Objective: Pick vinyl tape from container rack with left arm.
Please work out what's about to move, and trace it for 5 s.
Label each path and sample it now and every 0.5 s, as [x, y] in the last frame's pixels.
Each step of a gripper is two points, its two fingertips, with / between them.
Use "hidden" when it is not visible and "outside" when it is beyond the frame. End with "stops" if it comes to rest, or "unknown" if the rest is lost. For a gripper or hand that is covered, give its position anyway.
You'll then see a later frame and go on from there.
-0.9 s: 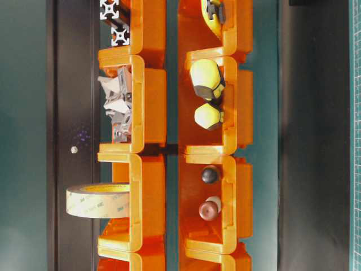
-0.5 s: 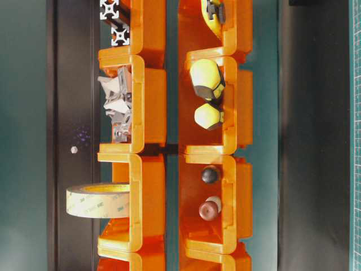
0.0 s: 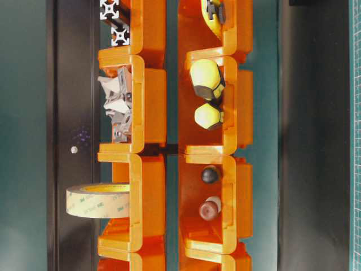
red vinyl tape roll: [120, 270] [120, 270] [120, 270] [119, 270] [117, 270] [115, 270] hidden hidden [251, 243] [358, 205] hidden
black two-finger gripper: outside outside outside outside outside outside outside outside [248, 253]/[245, 265] [358, 214]/[360, 236] [354, 189]/[360, 235]

